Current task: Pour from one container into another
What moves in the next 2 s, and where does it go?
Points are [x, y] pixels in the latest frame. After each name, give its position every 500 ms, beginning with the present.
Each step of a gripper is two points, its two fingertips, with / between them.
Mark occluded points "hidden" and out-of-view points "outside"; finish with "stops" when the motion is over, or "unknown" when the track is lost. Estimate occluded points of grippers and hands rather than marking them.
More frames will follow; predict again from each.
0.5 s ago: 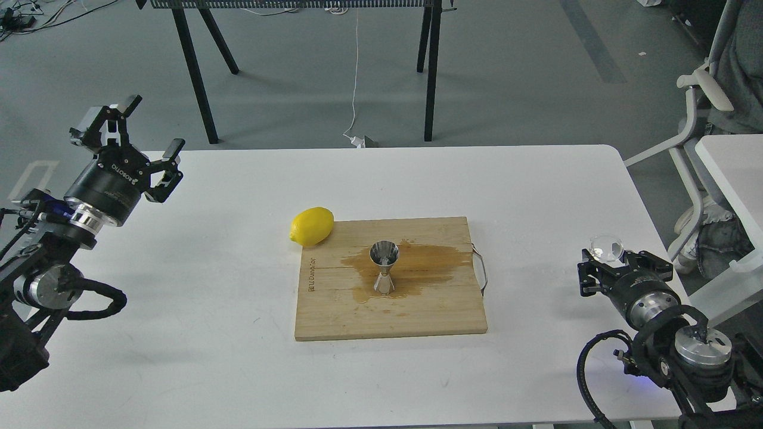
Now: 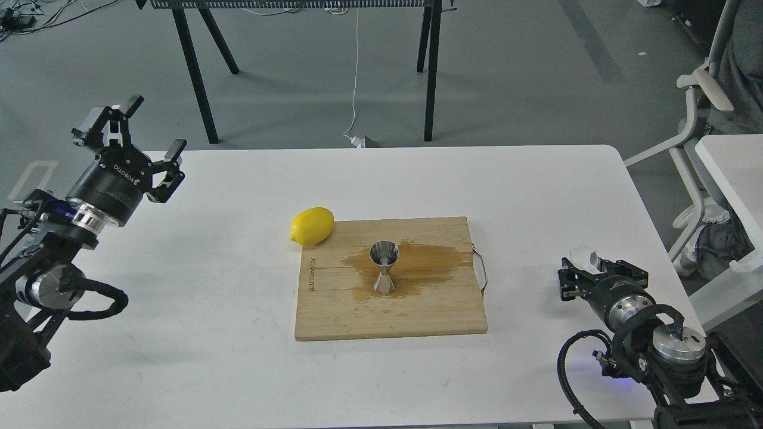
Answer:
robot's left gripper: [139, 100]/[179, 140] [140, 100]/[179, 140] [139, 101]/[179, 140] [142, 121]/[181, 159] [141, 120]/[180, 158]
robot's right gripper: [595, 254]/[566, 258] [607, 256]/[559, 263] [621, 267]/[571, 273] [664, 191]/[604, 211] [632, 98]/[579, 133]

